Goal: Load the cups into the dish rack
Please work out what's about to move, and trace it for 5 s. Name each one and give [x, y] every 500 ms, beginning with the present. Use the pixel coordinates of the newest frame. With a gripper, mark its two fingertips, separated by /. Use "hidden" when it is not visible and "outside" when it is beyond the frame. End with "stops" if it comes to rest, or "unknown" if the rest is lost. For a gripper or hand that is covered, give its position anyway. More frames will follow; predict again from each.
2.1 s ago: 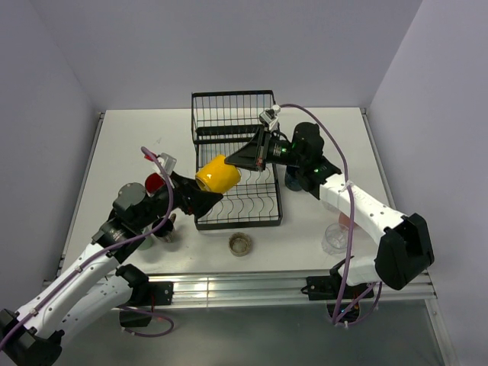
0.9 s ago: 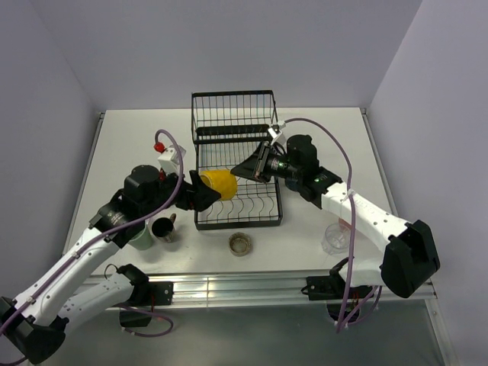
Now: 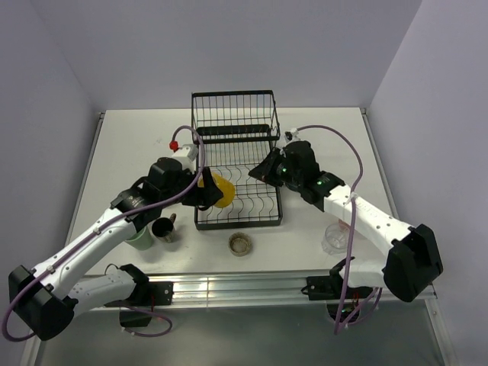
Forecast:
yellow mug: [217, 191] [218, 196] [217, 201] [216, 203] [216, 202] [215, 199] [215, 194] [215, 191] stops
robot's right gripper: [250, 172]/[252, 174] [262, 170]/[264, 171] [269, 165]/[272, 167] stops

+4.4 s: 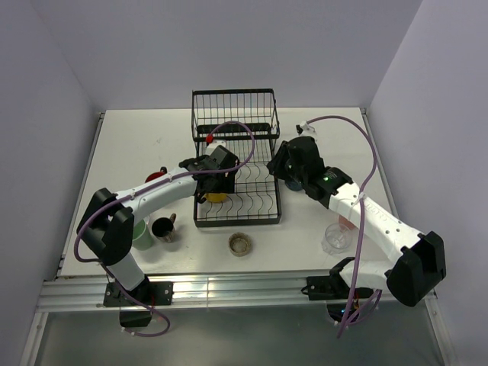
yellow mug: [216, 189] [216, 189] [216, 189] [216, 189] [216, 189] [216, 189] [215, 188] [214, 186] [212, 180] [210, 173] [210, 167]
robot's left gripper: [203, 186]/[226, 187] [202, 186]/[226, 187] [201, 184]/[226, 184] [201, 182]/[226, 183] [197, 178]/[224, 178] [182, 174]/[211, 171] [171, 176]/[200, 174] [168, 177]/[197, 175] stops
robot's right gripper: [269, 165]/[274, 166] [267, 165]/[275, 167] [266, 165]/[276, 168] [266, 163]/[277, 167] [264, 164]/[278, 167] [242, 181]/[248, 182] [219, 197]/[219, 197] [210, 198]/[210, 198] [212, 193]/[212, 193] [211, 187]/[211, 187] [211, 178]/[211, 178]

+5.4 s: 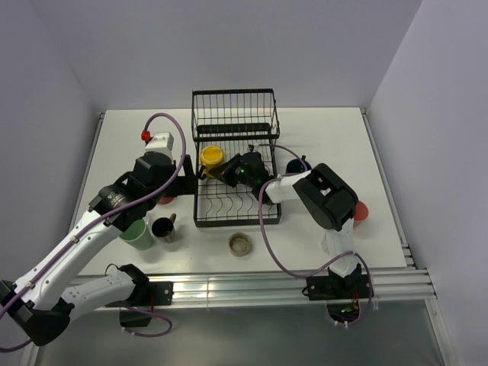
yellow mug: [212, 161] [213, 155] stops
red mug: [160, 188] [160, 188] [160, 188] [160, 188] [160, 188] [160, 188] [158, 178] [156, 168] [154, 158] [173, 152] [192, 146]
robot's left gripper: [166, 179]/[195, 178] [166, 179]/[195, 178] [166, 182]/[195, 180] [159, 182]/[187, 177] [158, 187]/[181, 183] [163, 183]/[179, 180] [168, 184]/[173, 183] [168, 182]/[168, 181] [162, 150]/[163, 150] [179, 149]/[180, 149] [194, 146]/[194, 146]
robot's right gripper: [210, 171]/[210, 171] [211, 162]/[211, 162] [211, 158]/[211, 158] [218, 165]/[218, 165] [229, 170]/[229, 170] [243, 169]/[243, 169] [247, 172]/[247, 172] [247, 174]/[247, 174] [245, 168]/[245, 168] [232, 157]/[244, 159] [233, 159]/[242, 154]

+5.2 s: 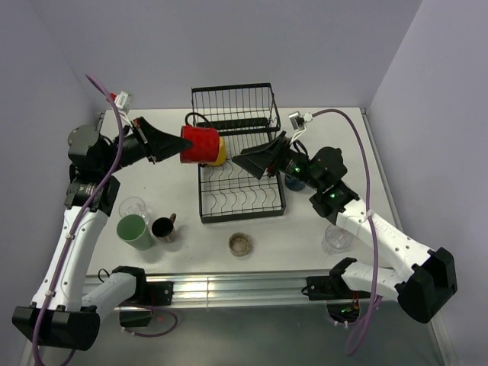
red mug: [200, 143] [203, 144] [202, 144] [202, 145] [203, 147] [202, 149] [202, 151] [205, 156] [215, 162] [230, 170] [248, 177]
robot's left gripper: [191, 141]/[191, 141] [193, 142]/[193, 142] [192, 142]/[192, 142] [192, 143]/[191, 143] [192, 145]/[192, 145] [192, 146]/[192, 146] [192, 148]/[192, 148] [193, 151]/[193, 151] [191, 151]/[194, 150] [180, 143]/[188, 141] [176, 147]/[185, 145]
robot's right gripper: [234, 156]/[242, 150] [226, 152]/[232, 142] [220, 153]/[224, 142] [219, 155]/[220, 144] [215, 157]/[219, 145] [206, 157]/[211, 145] [204, 158]/[209, 148] [206, 162]/[215, 155] [215, 164]/[227, 159] [228, 173]/[247, 170] [240, 177]/[264, 175]

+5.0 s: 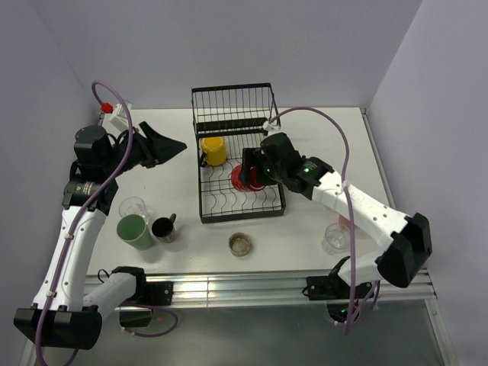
robot's left gripper: [176, 147]/[185, 145] [175, 150]/[185, 148] [174, 152]/[185, 150] [174, 152]/[185, 150] [174, 152]/[185, 150] [173, 154]/[185, 152] [173, 154]/[185, 152] [172, 154]/[185, 152] [172, 155]/[186, 152] [171, 159]/[186, 155] [170, 164]/[186, 159]
robot's right gripper: [240, 177]/[264, 176] [242, 182]/[265, 180] [242, 182]/[266, 181] [241, 180]/[264, 178] [240, 178]/[263, 176] [239, 176]/[262, 174] [238, 174]/[261, 173] [238, 174]/[261, 173] [239, 176]/[263, 174] [237, 173]/[262, 171] [238, 166]/[263, 165]

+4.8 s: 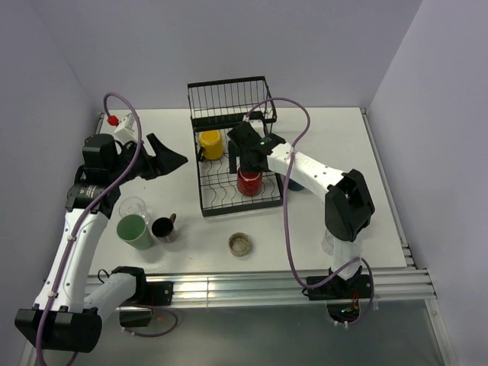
red mug: [249, 181] [249, 181] [250, 179] [250, 178] [251, 178] [251, 176] [250, 174] [249, 172] [248, 168] [247, 163] [248, 159]
robot's left gripper: [170, 163]/[186, 158] [179, 168]/[196, 164] [225, 185]/[235, 183] [244, 191]/[252, 189] [251, 190]/[258, 189] [255, 188]/[259, 186] [255, 185]/[257, 184] [255, 183]/[256, 183] [253, 179]/[253, 179] [251, 172]/[251, 172] [245, 166]/[245, 166]
robot's right gripper: [238, 170]/[262, 169] [241, 164]/[267, 164] [275, 170]/[284, 172] [281, 179]/[282, 179] [275, 185]/[275, 185] [273, 191]/[273, 191] [274, 194]/[274, 194] stops

